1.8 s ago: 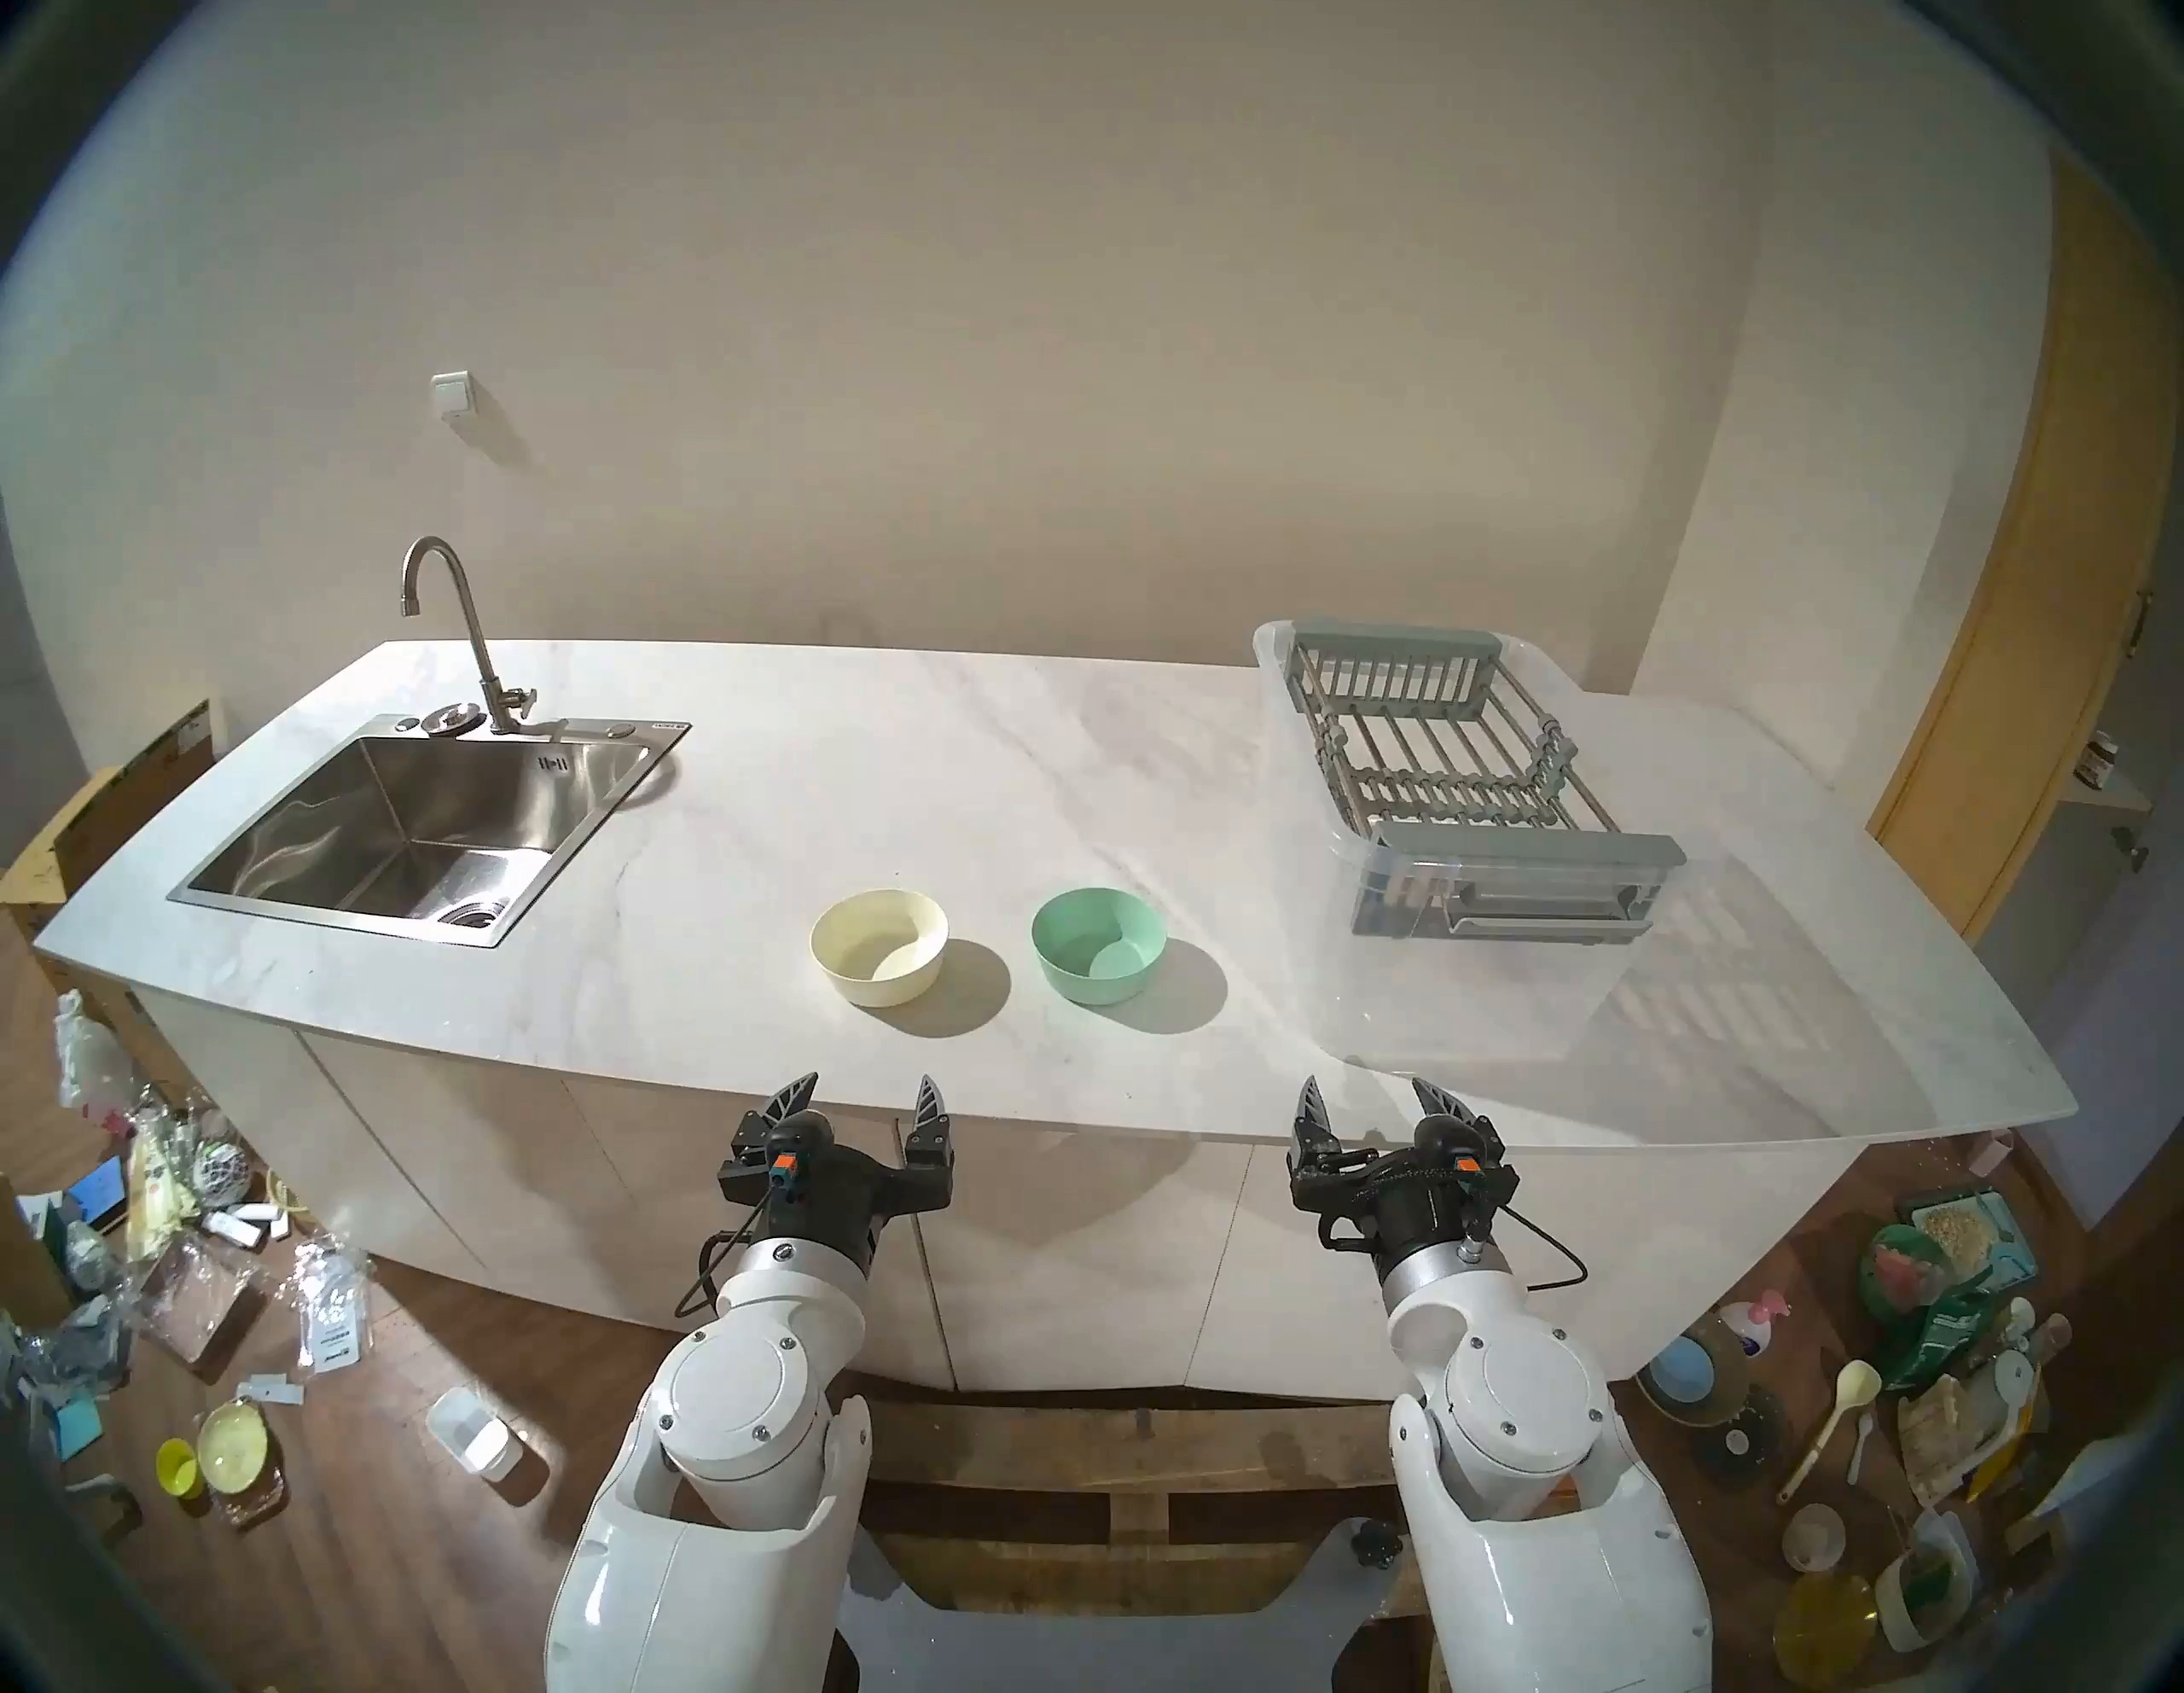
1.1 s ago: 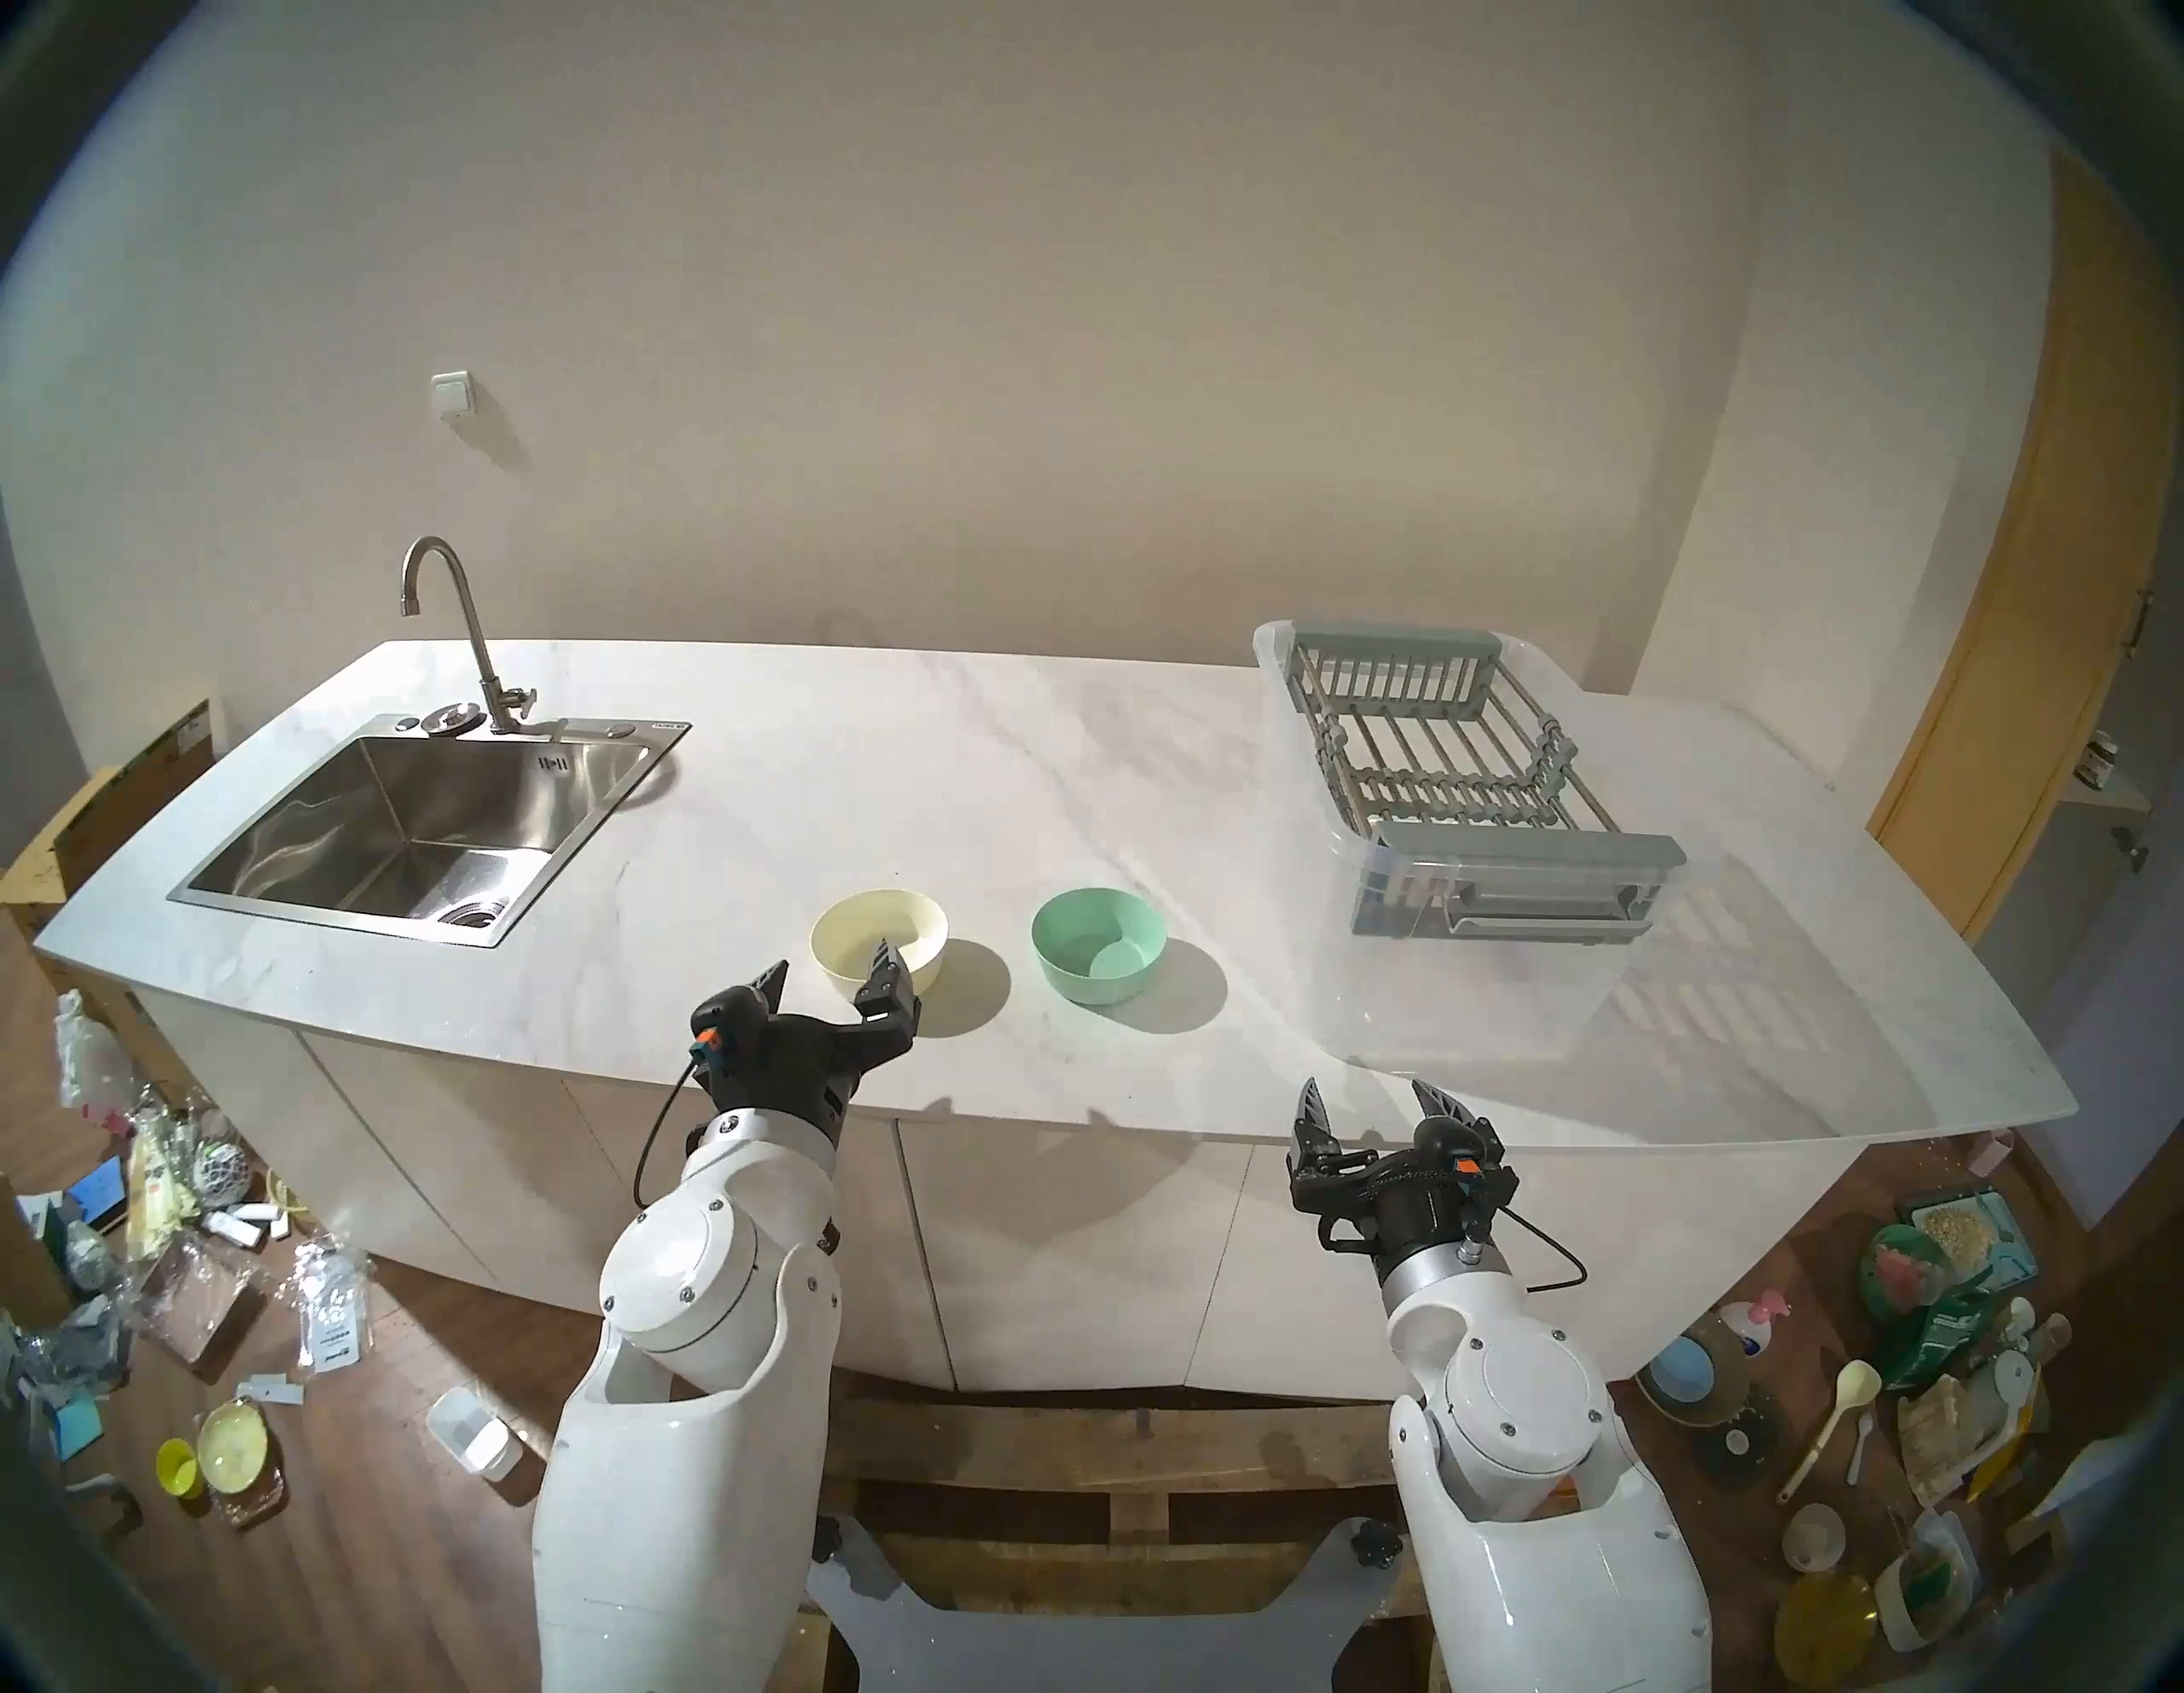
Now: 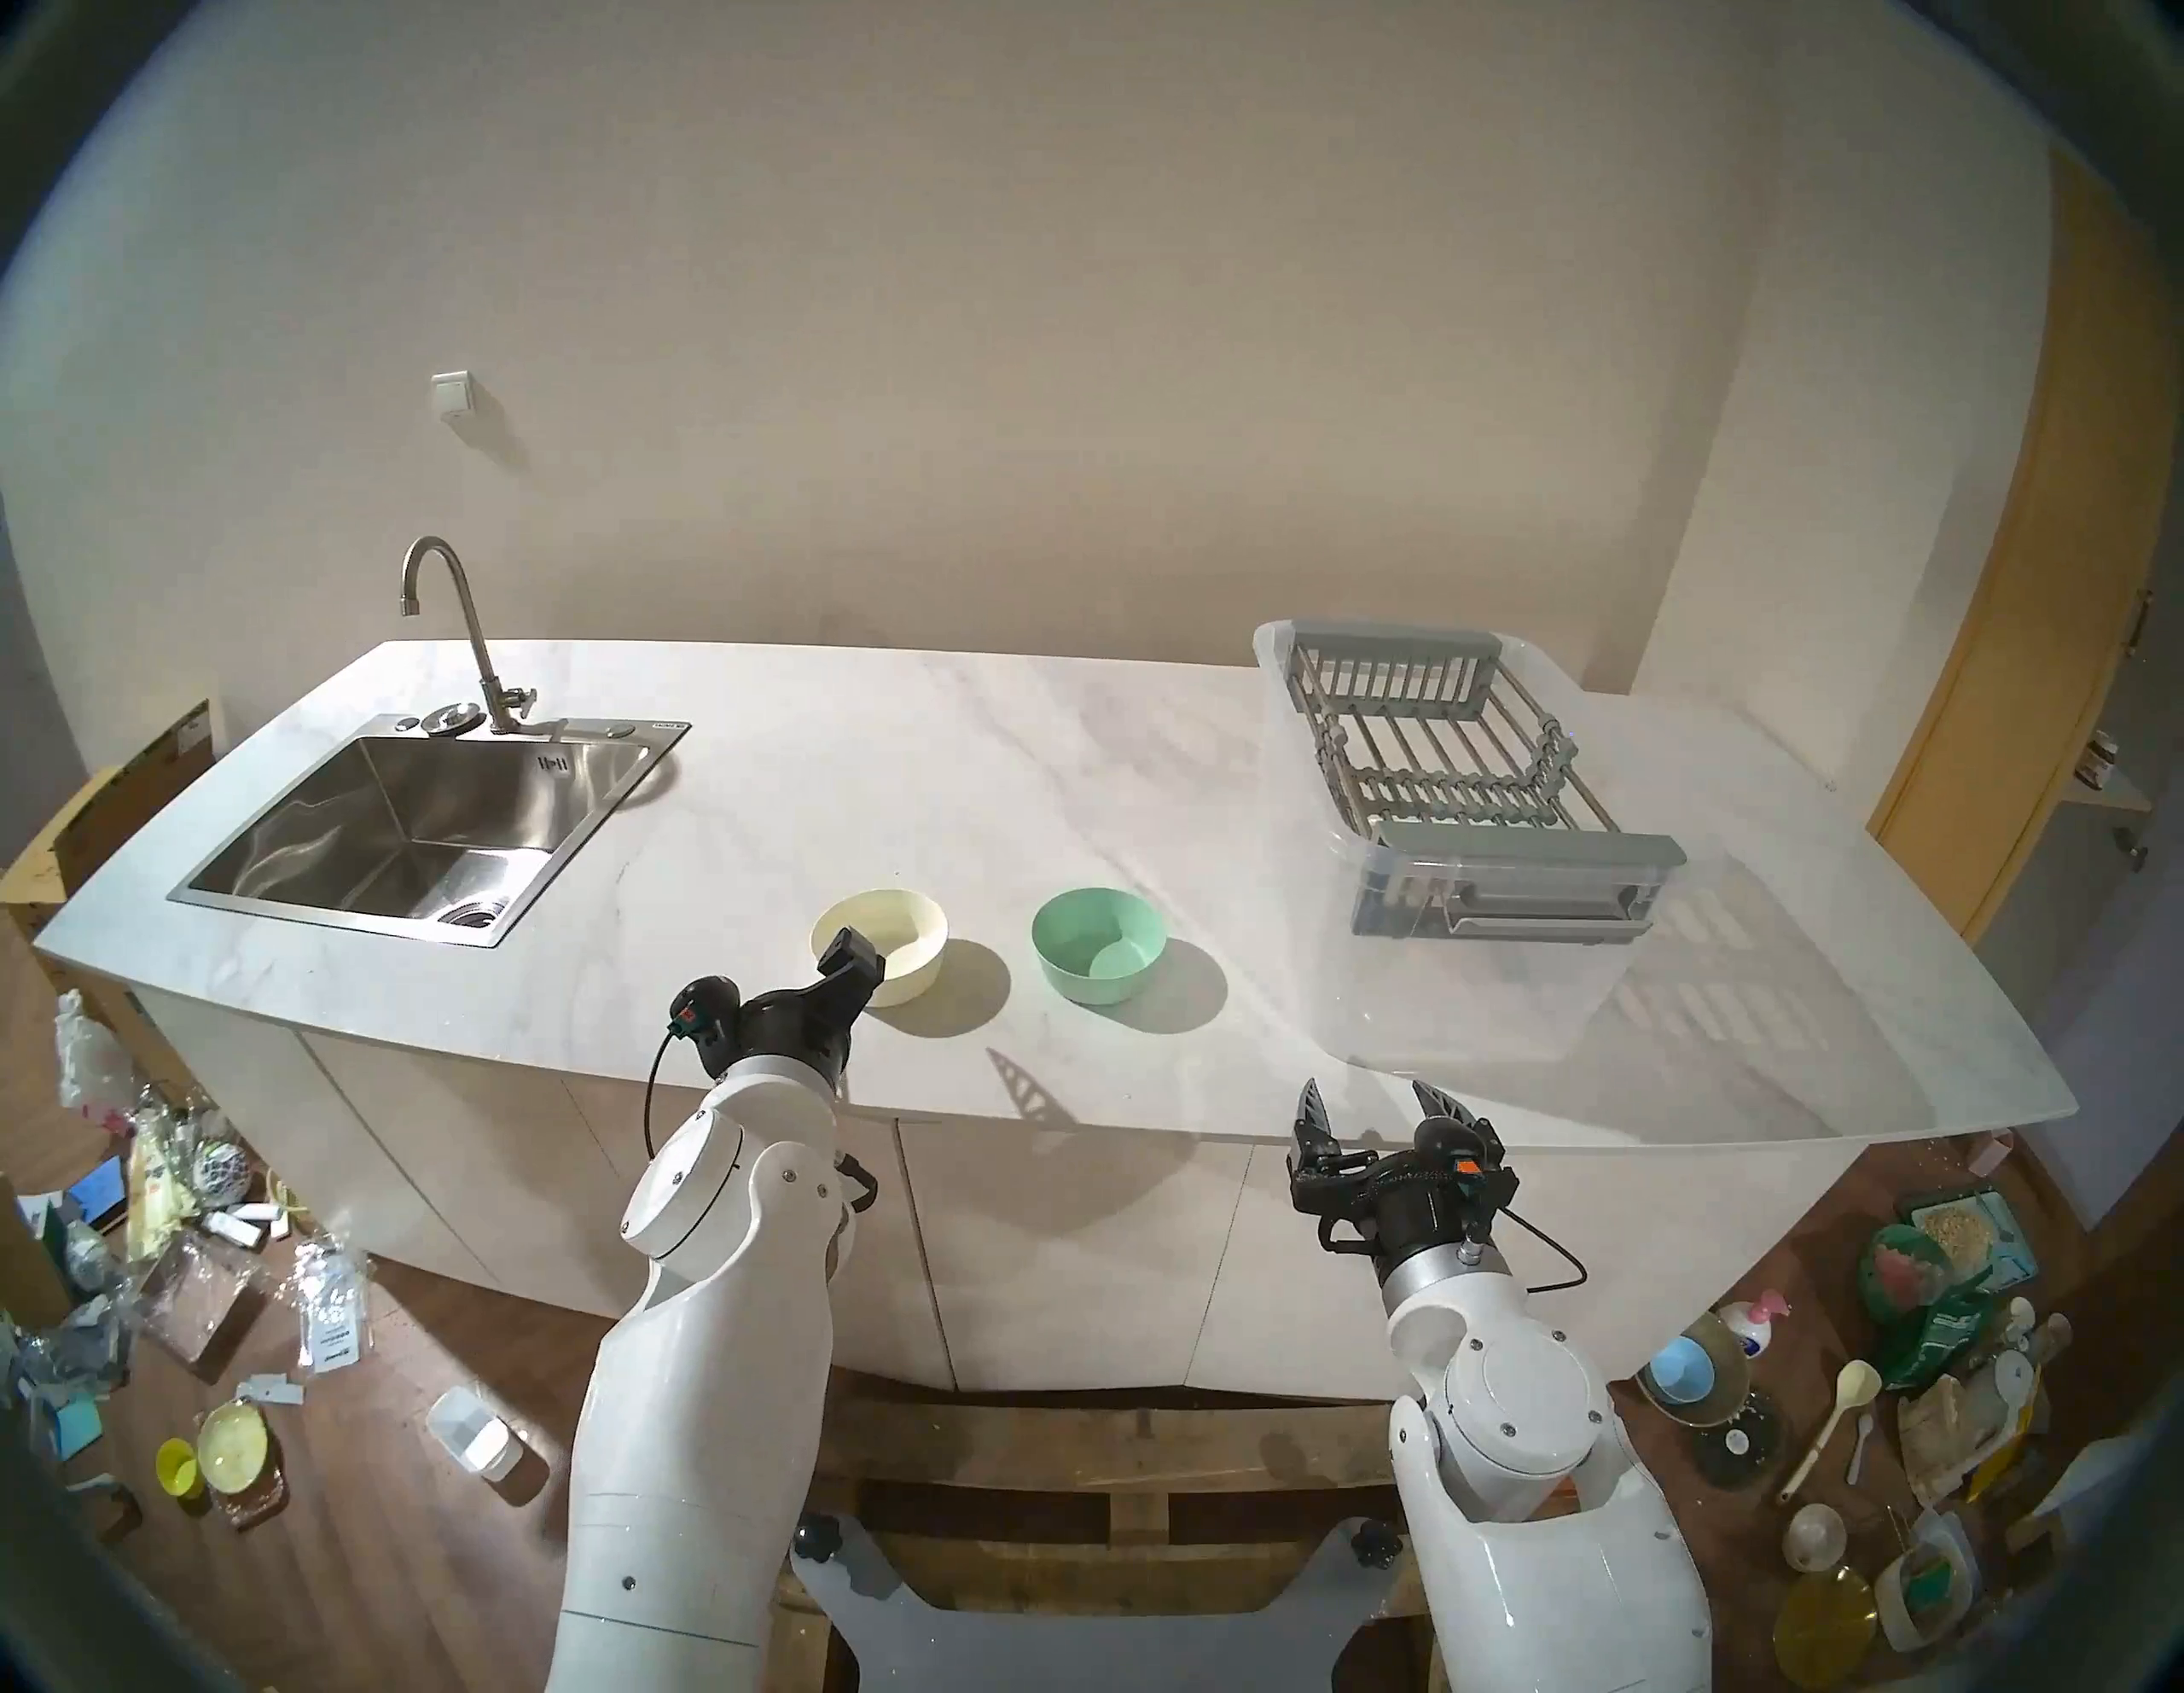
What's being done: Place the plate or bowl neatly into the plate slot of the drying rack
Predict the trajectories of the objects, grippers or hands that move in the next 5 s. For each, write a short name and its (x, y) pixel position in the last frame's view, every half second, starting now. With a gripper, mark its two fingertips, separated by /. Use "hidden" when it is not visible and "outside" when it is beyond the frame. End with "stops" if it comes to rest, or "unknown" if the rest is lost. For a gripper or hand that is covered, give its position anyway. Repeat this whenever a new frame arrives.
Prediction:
cream bowl: (880, 949) (884, 946) (884, 946) (909, 928) (981, 872) (1121, 758) (1261, 643) (1353, 643) (1413, 720) (1436, 752) (1435, 753)
robot's left gripper: (775, 999)/(841, 936) (825, 991)/(886, 925) (817, 1007)/(872, 937) (835, 994)/(888, 925) (872, 974)/(874, 971) (891, 763)/(893, 760) (1106, 628)/(1110, 626) (1337, 713)/(1342, 712) (1358, 698)/(1363, 697) (1386, 635)/(1485, 618) (1391, 628)/(1489, 611)

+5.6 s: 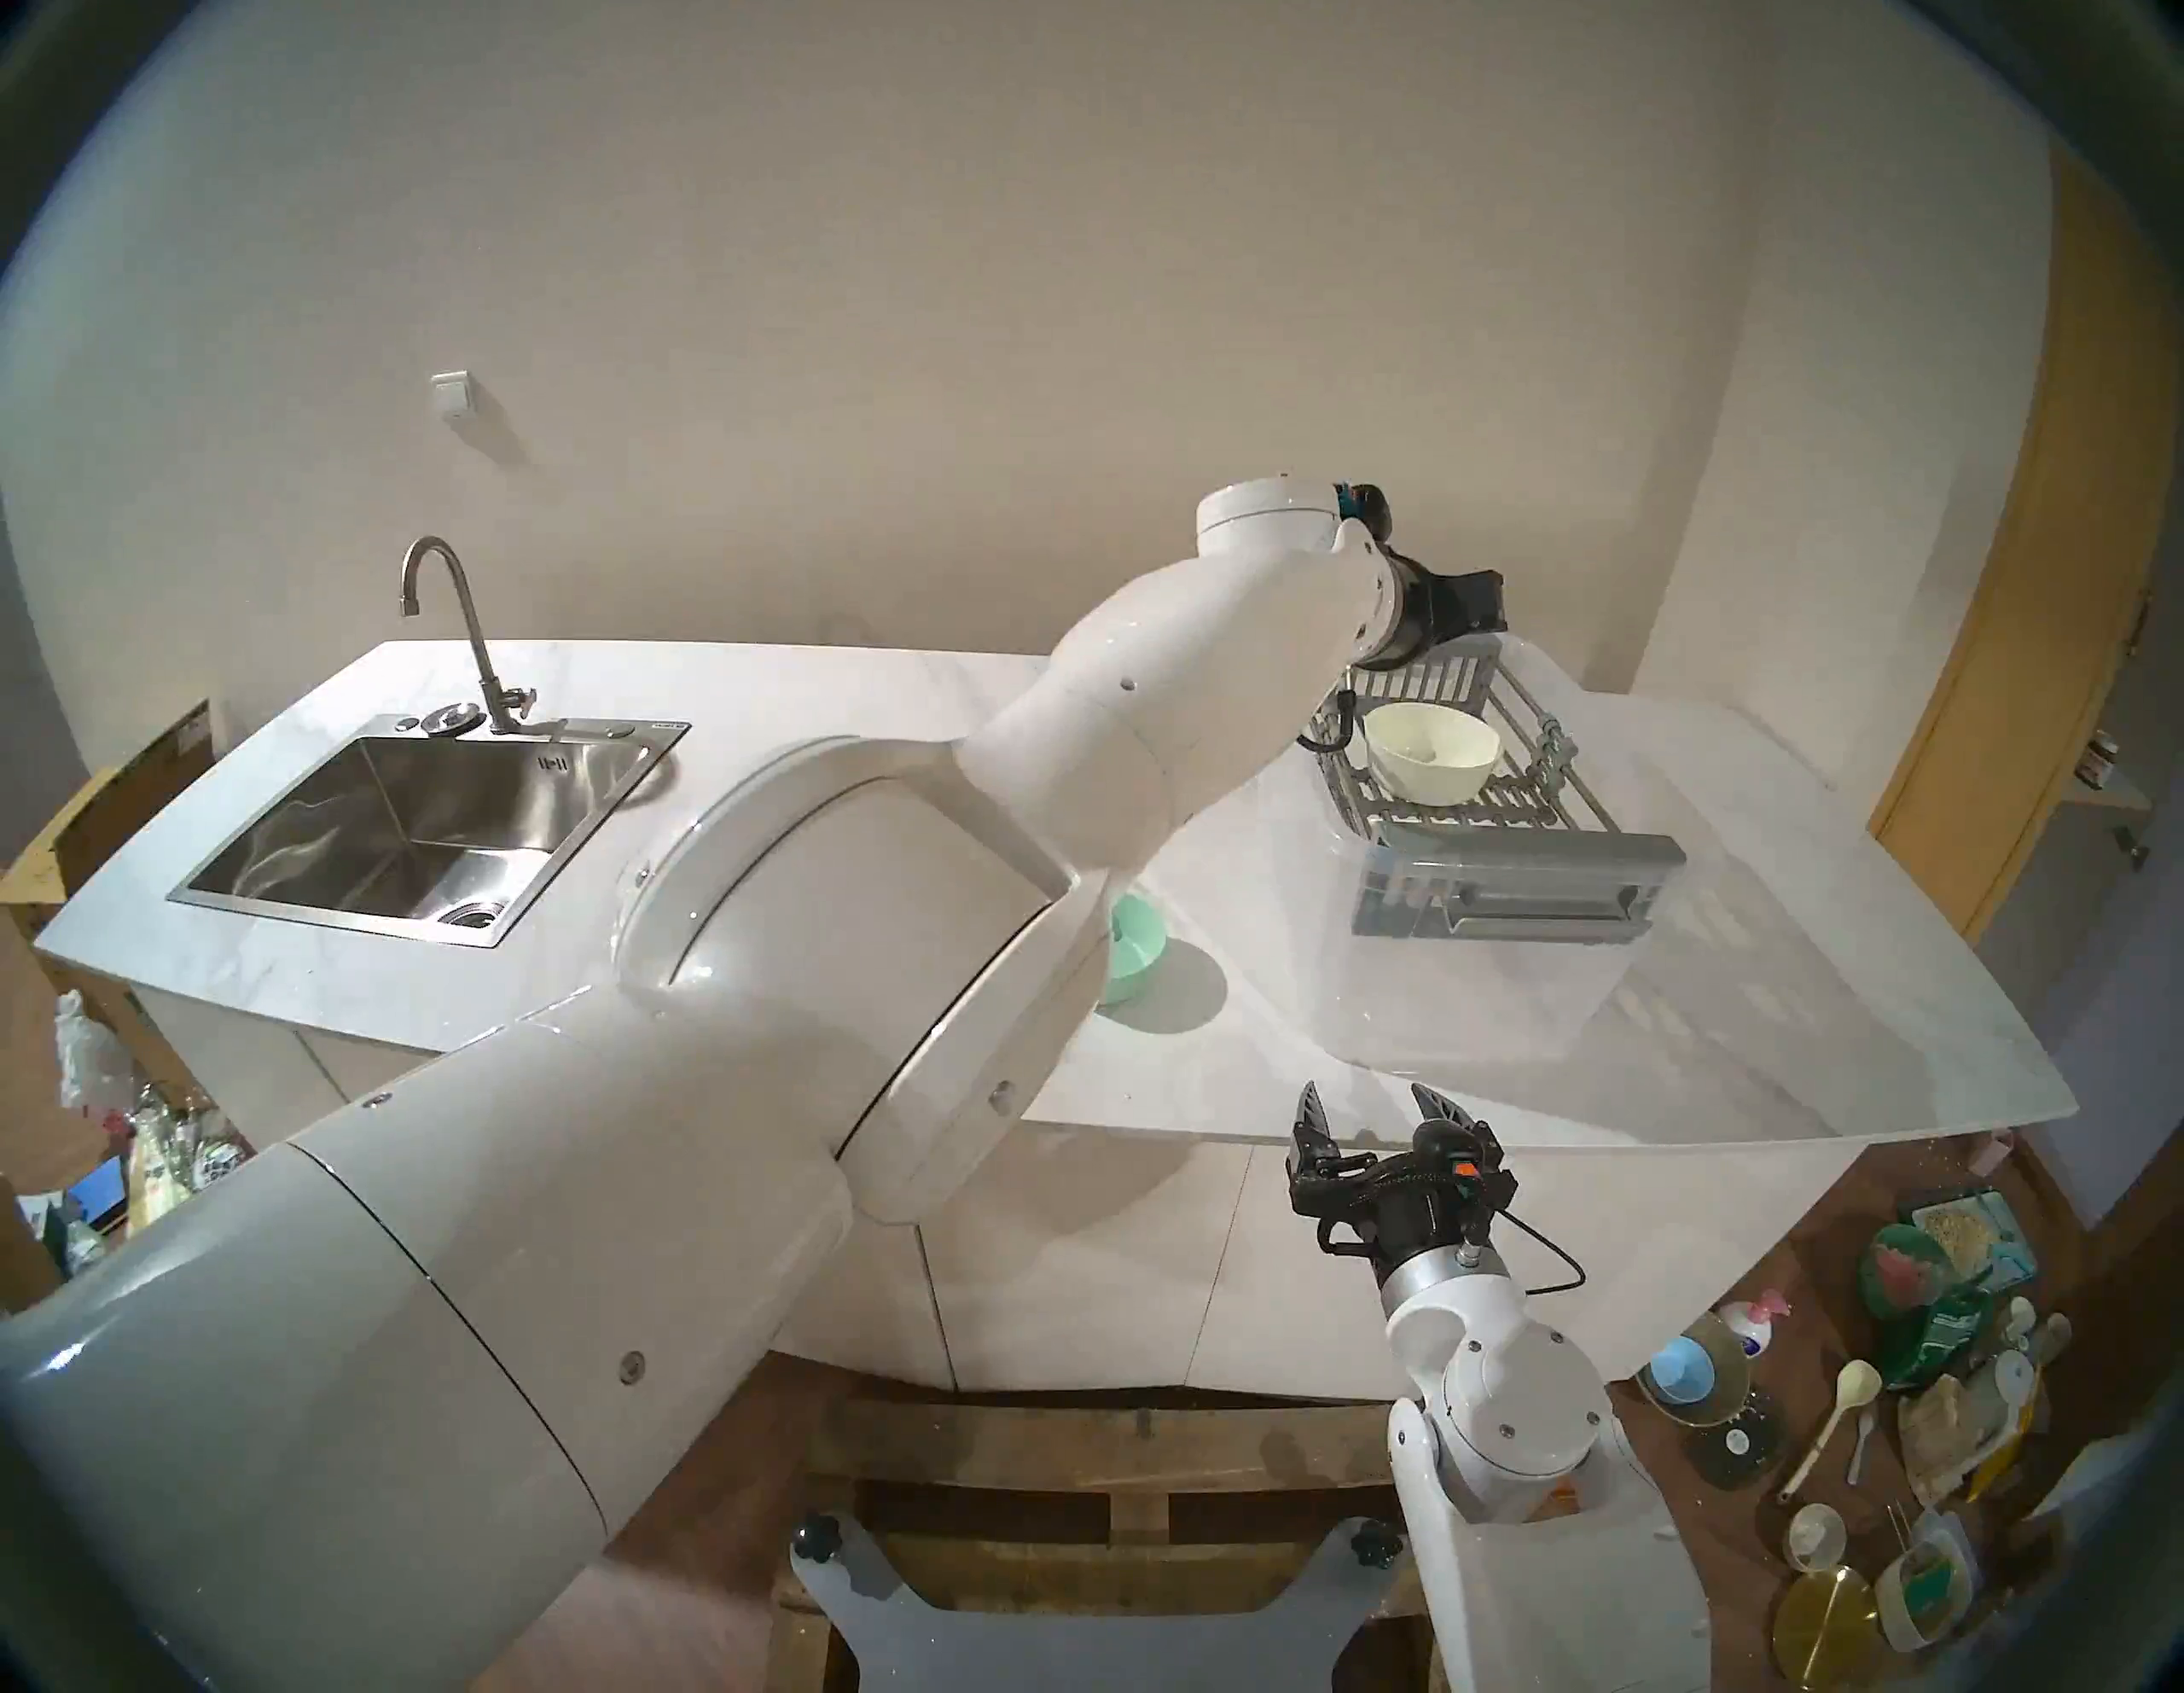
robot's left gripper: (1390, 627)/(1488, 610) (1387, 572)/(1489, 577) (1247, 537)/(1349, 541) (1186, 544)/(1291, 545) (1109, 563)/(1217, 560) (993, 602)/(1101, 593) (938, 604)/(1049, 592) (911, 614)/(1022, 601) stops
robot's right gripper: (1406, 1098)/(1307, 1098) (1406, 1098)/(1307, 1098) (1406, 1098)/(1307, 1098) (1405, 1097)/(1307, 1098) (1405, 1097)/(1307, 1098) (1405, 1098)/(1307, 1098) (1406, 1097)/(1307, 1098) (1406, 1097)/(1307, 1098) (1404, 1083)/(1304, 1083) (1375, 1023)/(1272, 1027) (1336, 1018)/(1234, 1022)

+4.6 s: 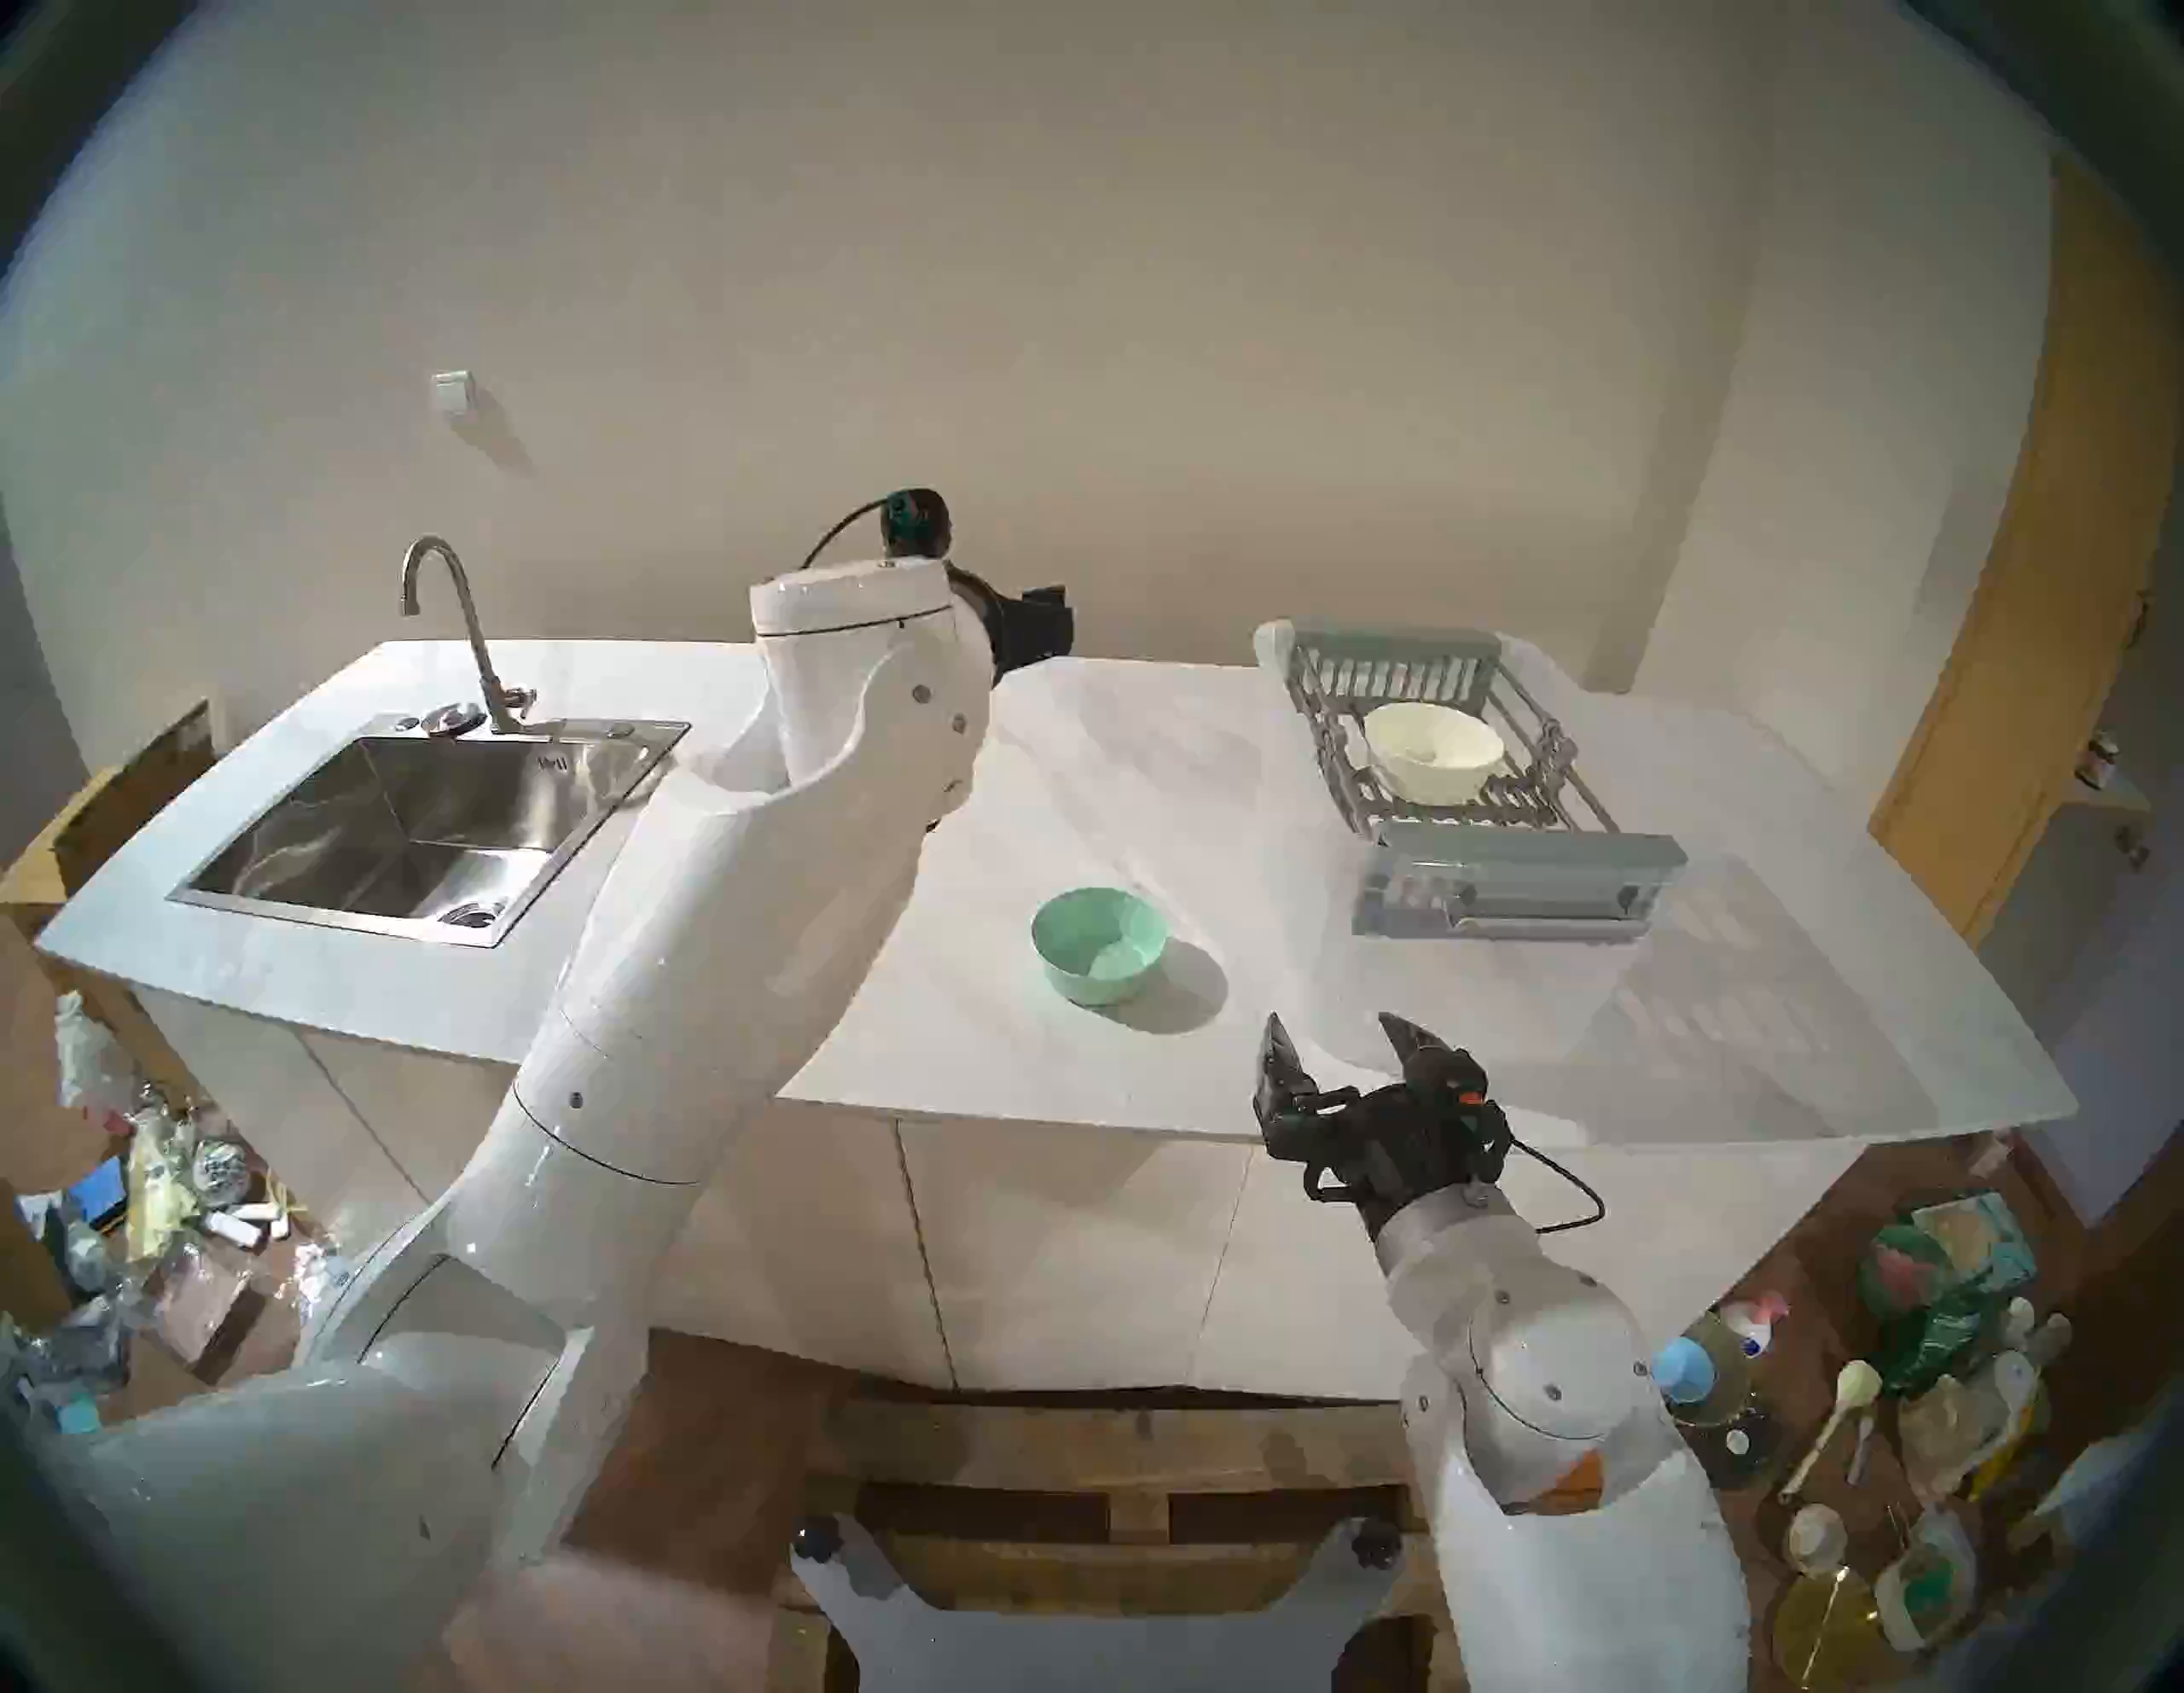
robot's left gripper: (911, 616)/(1023, 602) (911, 616)/(1023, 603) (912, 616)/(1024, 603) (912, 616)/(1024, 603) (912, 616)/(1024, 603) (912, 616)/(1024, 603) (912, 616)/(1024, 603) (901, 604)/(1015, 591) (854, 593)/(971, 580) (772, 588)/(894, 575) (748, 573)/(874, 562)
robot's right gripper: (1373, 1028)/(1270, 1031) (1320, 1005)/(1217, 1013) (1208, 978)/(1103, 1001) (1133, 965)/(1028, 1002) (1077, 959)/(974, 1005) (1049, 937)/(951, 990) (1047, 941)/(954, 995) (1051, 921)/(958, 972) (1053, 918)/(960, 966) (1047, 920)/(956, 969) (1020, 928)/(929, 978)

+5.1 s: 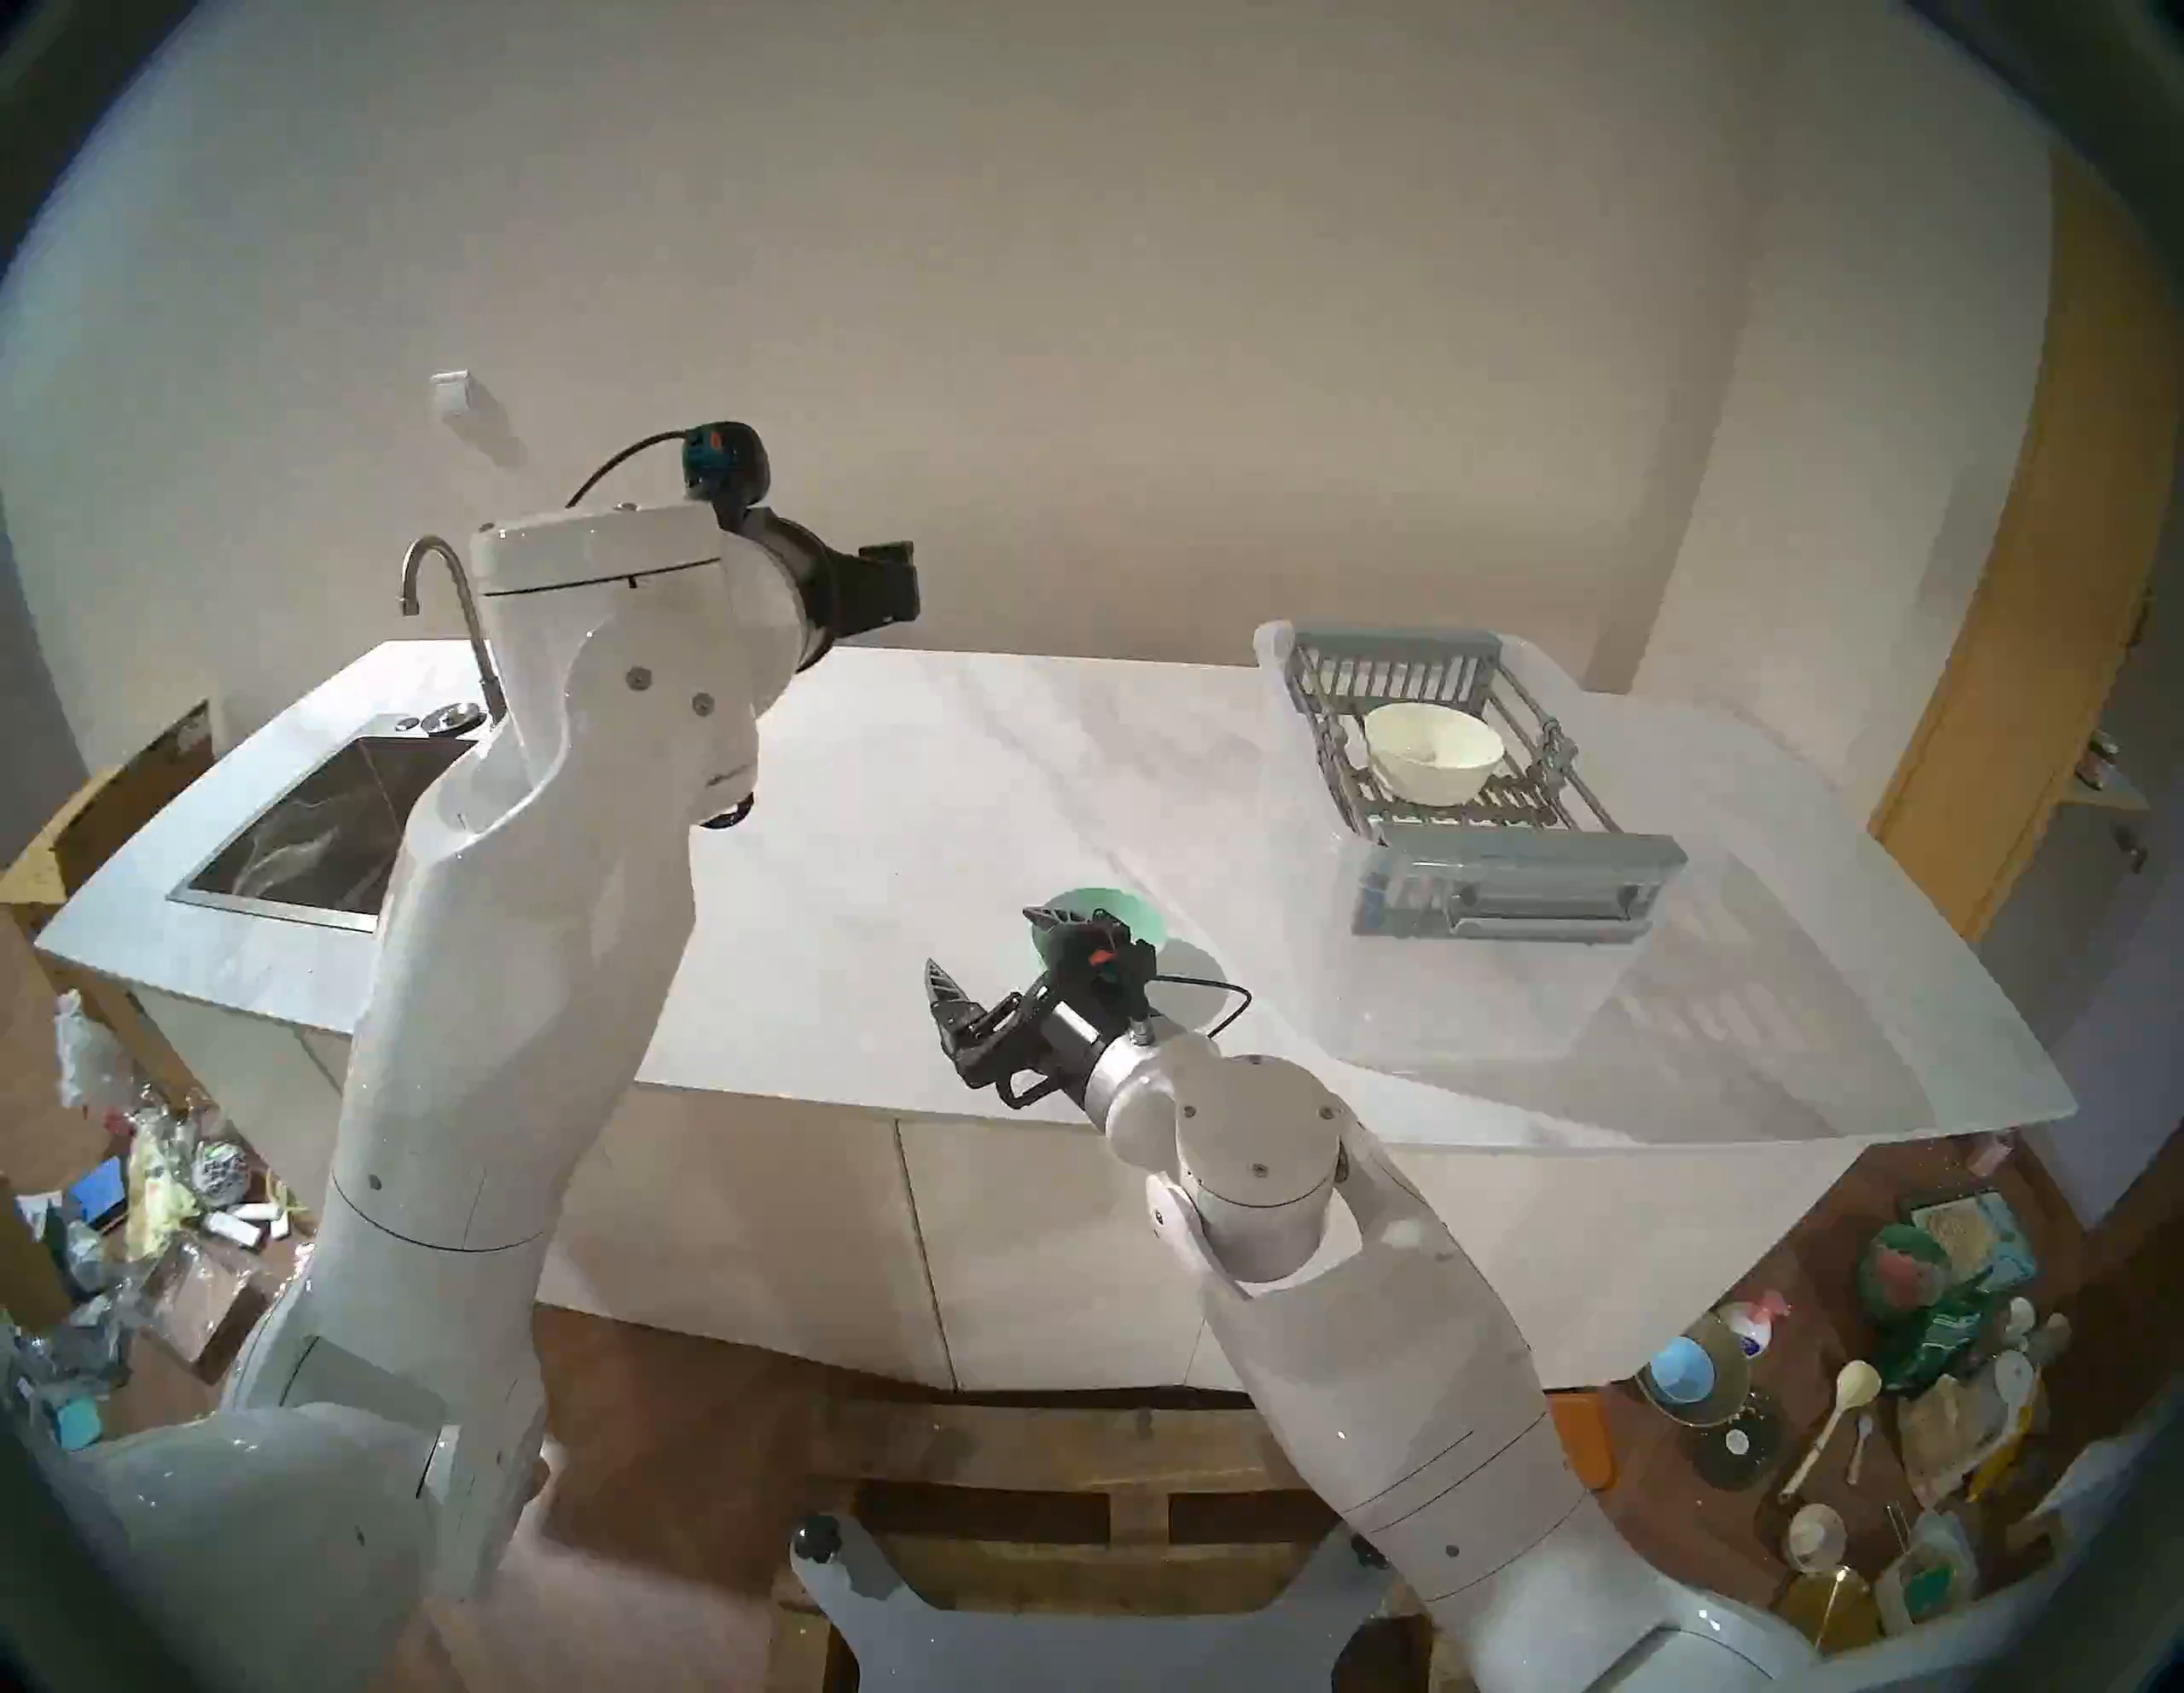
robot's right gripper: (1017, 930)/(926, 981) (1015, 937)/(923, 988) (1012, 917)/(921, 967) (1008, 874)/(921, 929) (1023, 883)/(941, 949) (1016, 902)/(942, 976) (1005, 894)/(942, 975) (1012, 912)/(957, 994) (1016, 928)/(971, 1013) (1034, 925)/(994, 1009) (1048, 922)/(1013, 1006)

